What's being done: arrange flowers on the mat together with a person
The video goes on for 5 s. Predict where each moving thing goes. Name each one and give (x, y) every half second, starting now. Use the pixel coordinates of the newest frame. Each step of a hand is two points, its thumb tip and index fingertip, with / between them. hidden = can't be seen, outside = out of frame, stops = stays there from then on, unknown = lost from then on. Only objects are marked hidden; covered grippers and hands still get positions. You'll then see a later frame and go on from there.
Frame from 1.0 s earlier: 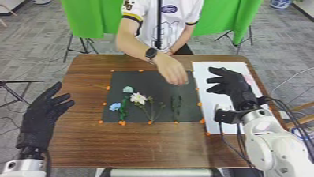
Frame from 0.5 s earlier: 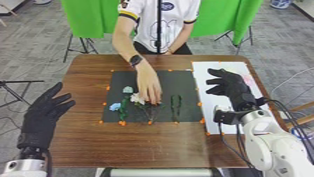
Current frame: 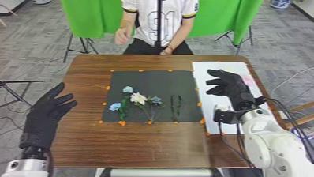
pink flower: (245, 81) (245, 81) (245, 81) (245, 81) (243, 82) (243, 77) (215, 64) (188, 78) (177, 90) (176, 95) (176, 96)
left black-gloved robot hand: (60, 107)/(63, 83) (62, 107)/(66, 83) (65, 107)/(69, 84) (67, 107)/(72, 83) stops
right black-gloved robot hand: (206, 92)/(206, 83) (234, 88)/(226, 77) (251, 85)/(240, 76) (249, 86)/(241, 81) (242, 88)/(237, 85) (245, 84)/(240, 80) (219, 71)/(215, 66) (193, 83)/(188, 78) (182, 94)/(178, 89) (182, 97)/(177, 90) (179, 89)/(178, 78)

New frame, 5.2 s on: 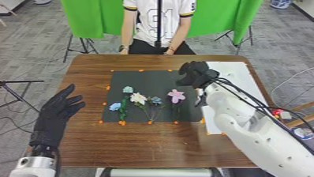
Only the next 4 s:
cream white flower: (228, 73) hidden (228, 73) (228, 73) (227, 70) (197, 87) (190, 106) stops
left black-gloved robot hand: (67, 108)/(73, 85) (66, 110)/(71, 88) (63, 113)/(68, 91) (62, 113)/(66, 90) (62, 112)/(67, 90) (63, 112)/(67, 89) stops
right black-gloved robot hand: (176, 83)/(180, 72) (209, 83)/(208, 73) (210, 89)/(210, 80) (212, 91)/(212, 82) (211, 92)/(211, 84) (210, 92)/(211, 84) (209, 93)/(210, 85) stops
human hand with wristwatch on the left: outside outside (137, 37)/(138, 43) (208, 61)/(213, 64) (227, 65)/(232, 65) (197, 81)/(200, 86) (184, 84)/(183, 92) (133, 23)/(132, 28) (128, 54)/(125, 57)

